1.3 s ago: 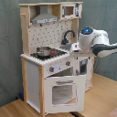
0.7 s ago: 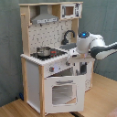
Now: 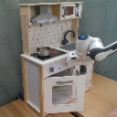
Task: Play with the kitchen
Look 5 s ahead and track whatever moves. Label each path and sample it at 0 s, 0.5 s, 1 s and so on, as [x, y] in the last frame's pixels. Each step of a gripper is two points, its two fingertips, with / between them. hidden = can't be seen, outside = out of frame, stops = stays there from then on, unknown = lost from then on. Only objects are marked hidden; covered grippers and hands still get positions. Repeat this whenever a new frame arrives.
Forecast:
white oven door with window: [65, 94] [65, 94] [65, 94] [65, 94] [65, 94] [65, 95] [66, 97] [66, 99] [65, 101] stops
gripper: [74, 68]/[83, 68] [78, 68]/[78, 68] [77, 71]/[77, 71] [78, 74]/[78, 74] [78, 78]/[78, 78] [78, 81]/[78, 81] [78, 83]/[78, 83] [79, 87]/[79, 87] [81, 90]/[81, 90] [80, 91]/[80, 91] [74, 88]/[85, 92]

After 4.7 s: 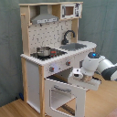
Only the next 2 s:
gripper: [79, 90]/[80, 90] [73, 87]/[84, 90] [73, 84]/[84, 88] [74, 81]/[85, 86] [75, 79]/[86, 84]

